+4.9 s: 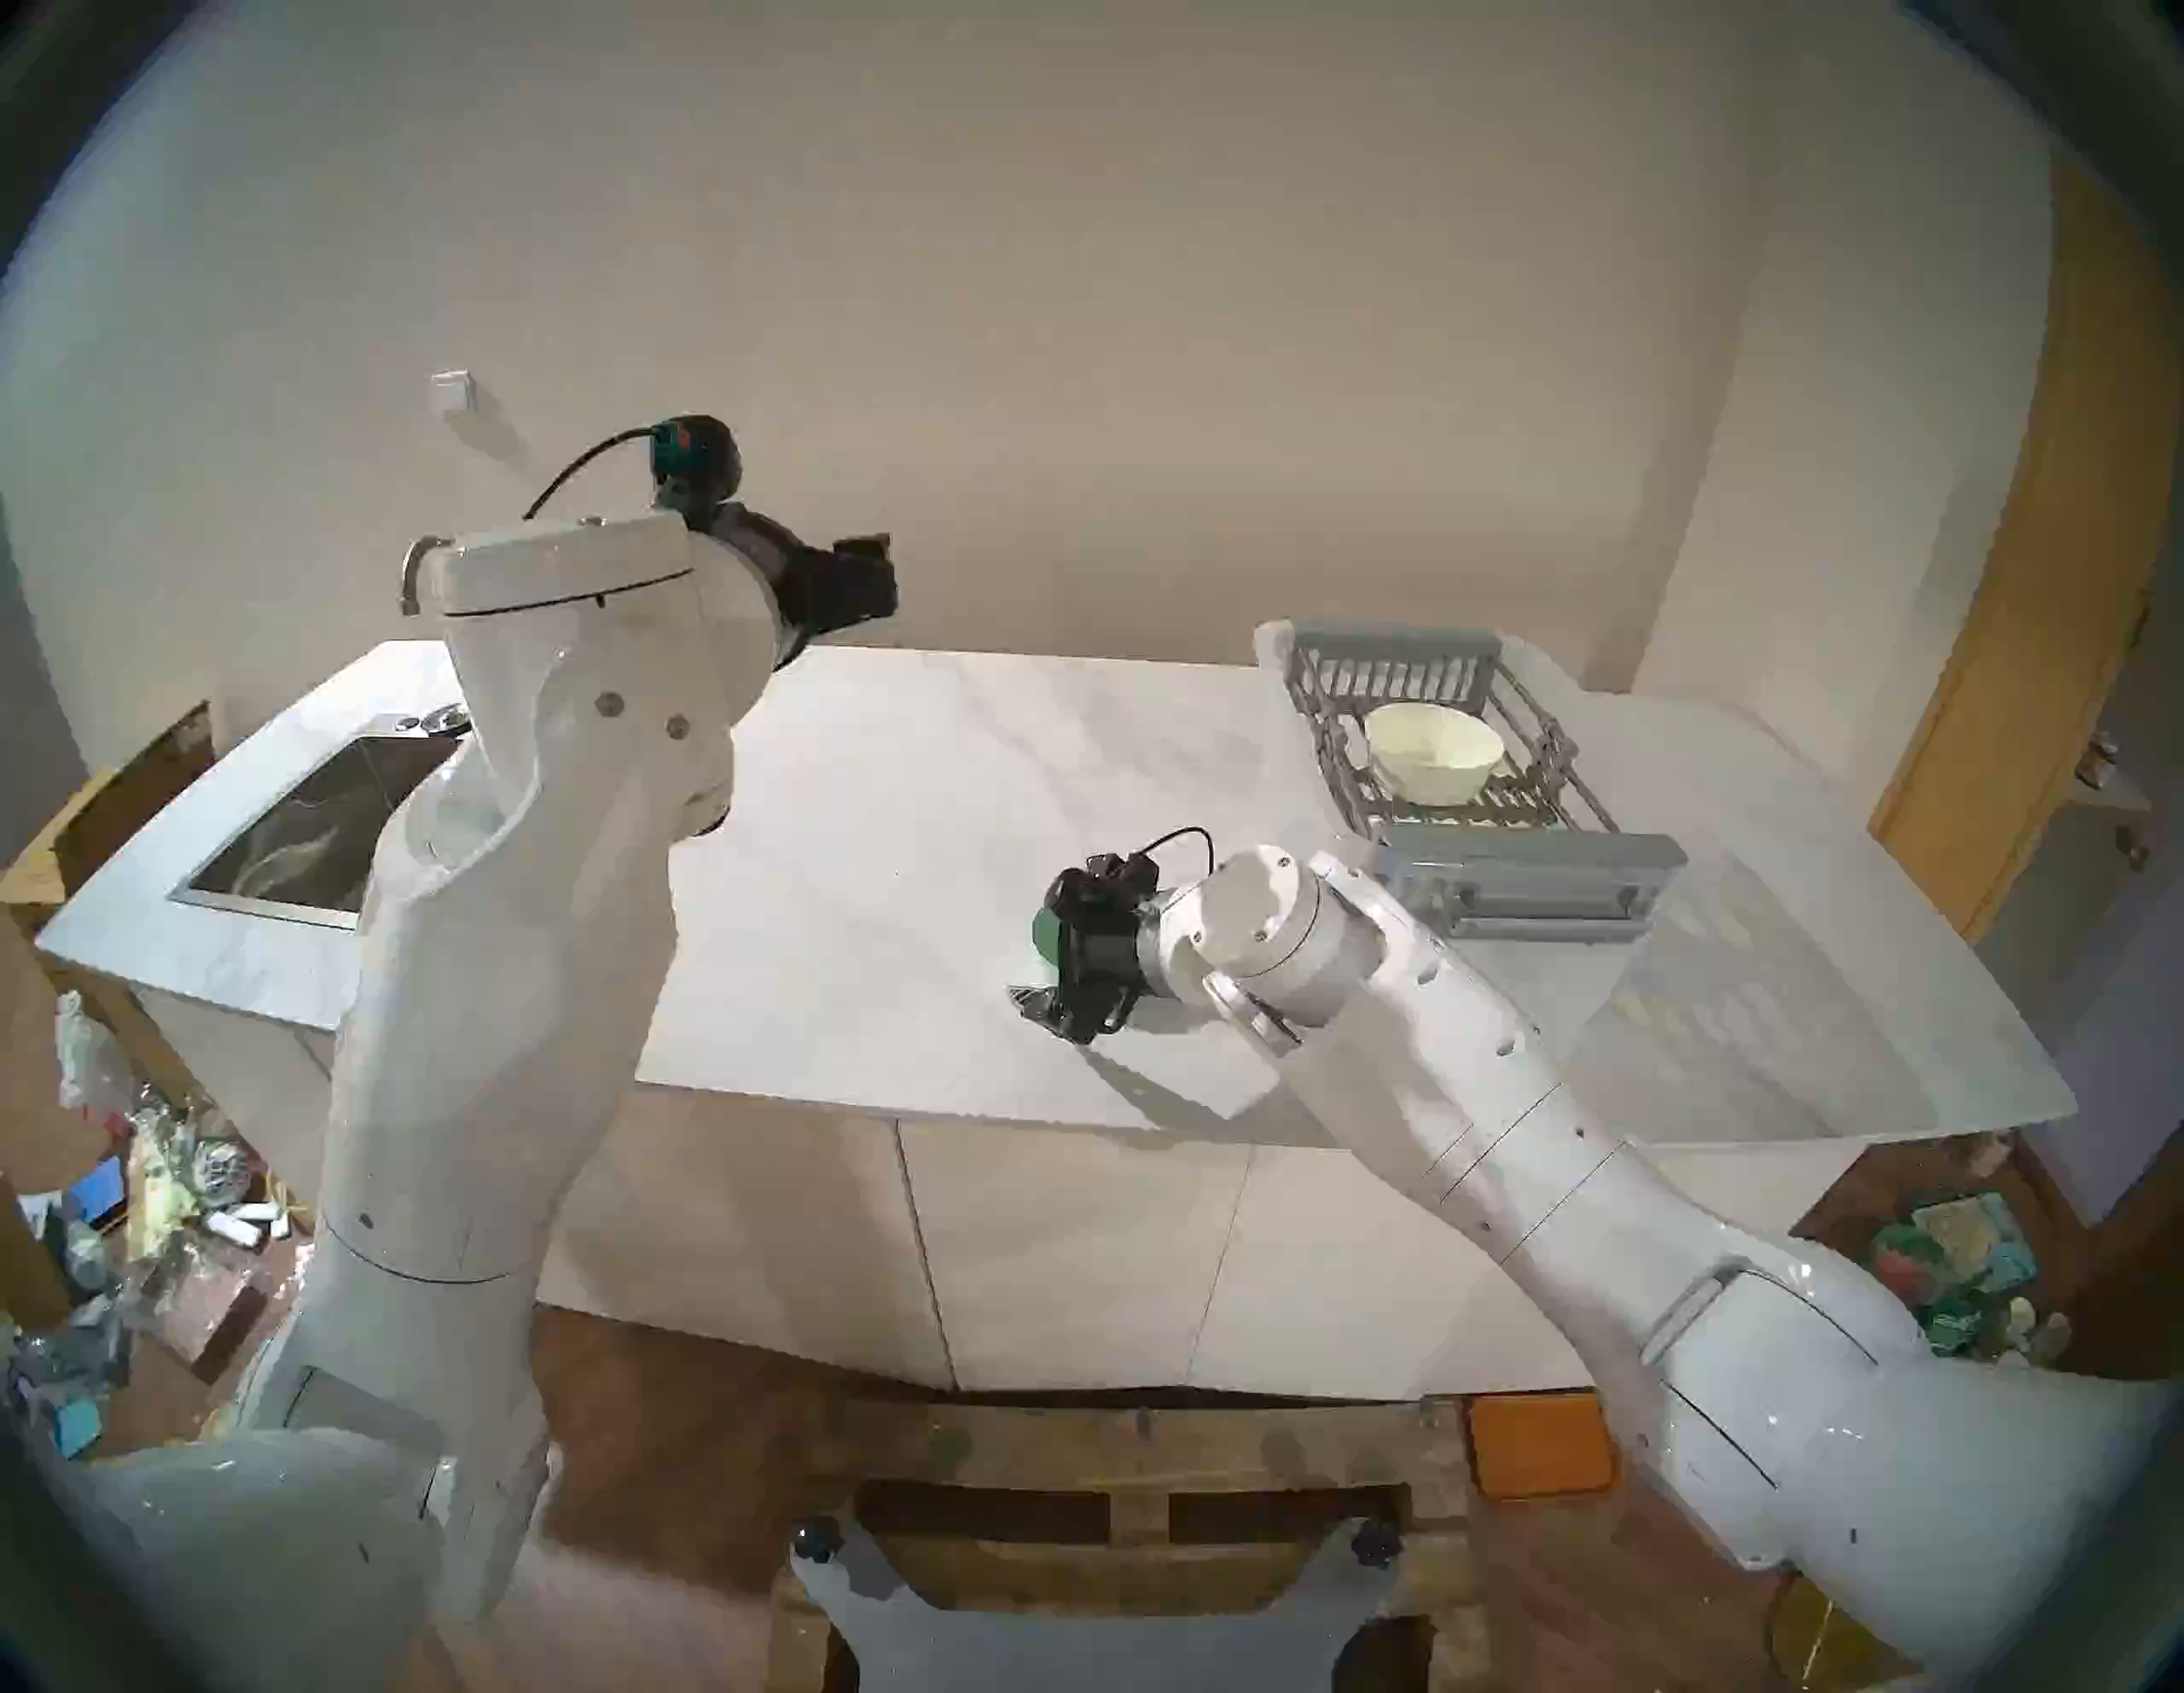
green bowl: (1099, 946) (1099, 946) (1099, 946) (1099, 946) (1106, 939) (1081, 905) (1067, 857) (1059, 801) (1051, 744) (1092, 683) (1133, 614)
robot's right gripper: (1045, 918)/(1009, 1002) (1056, 931)/(1023, 1014) (1066, 937)/(1033, 1018) (1076, 941)/(1042, 1022) (1075, 980)/(1068, 998) (1061, 970)/(1060, 973) (974, 893)/(972, 897) (971, 863)/(968, 866) (993, 779)/(991, 782) (1032, 715)/(1029, 718) (1073, 643)/(1070, 645)

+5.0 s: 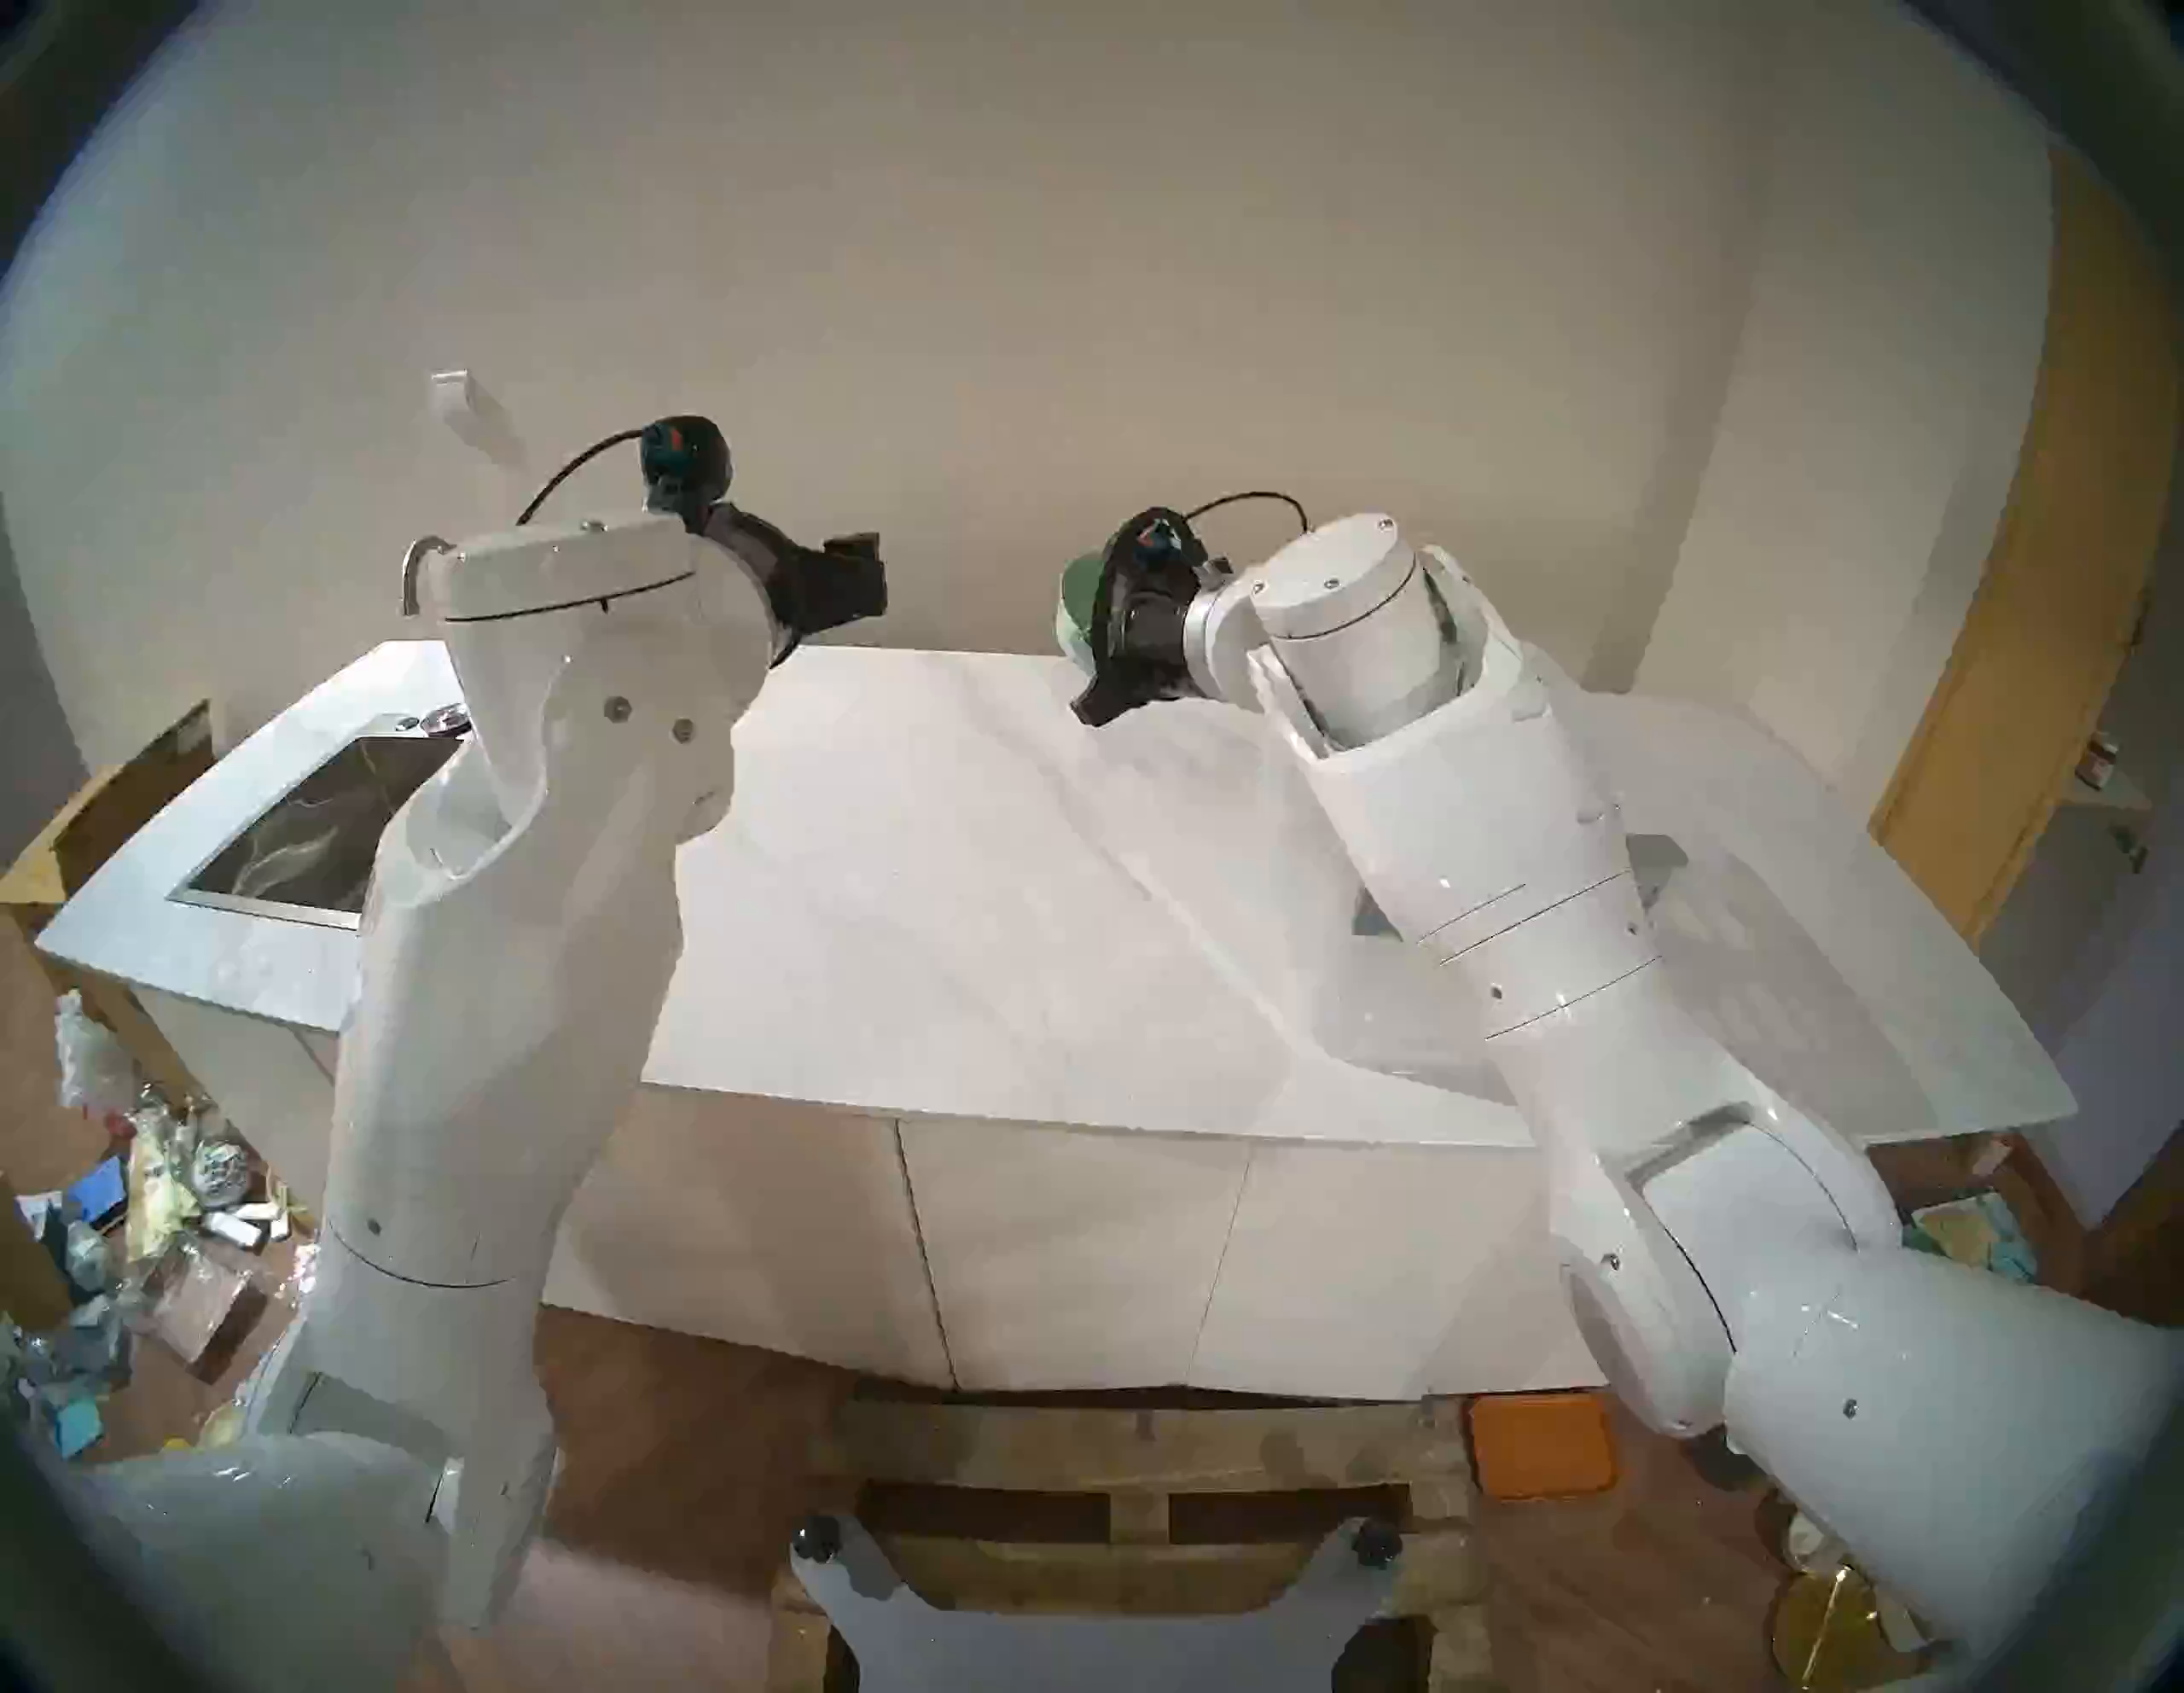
green bowl: (1133, 614) (1194, 573) (1311, 580) (1385, 610) (1427, 642) (1460, 658) (1464, 687) (1447, 723) (1437, 741) stops
robot's right gripper: (1073, 643)/(1070, 645) (1142, 597)/(1139, 600) (1296, 581)/(1293, 583) (1329, 633)/(1326, 635) (1383, 663)/(1380, 665) (1417, 678)/(1414, 680) (1425, 695)/(1422, 697) (1442, 673)/(1373, 730) (1461, 632)/(1386, 685) (1611, 630)/(1516, 644) (1715, 631)/(1617, 622)

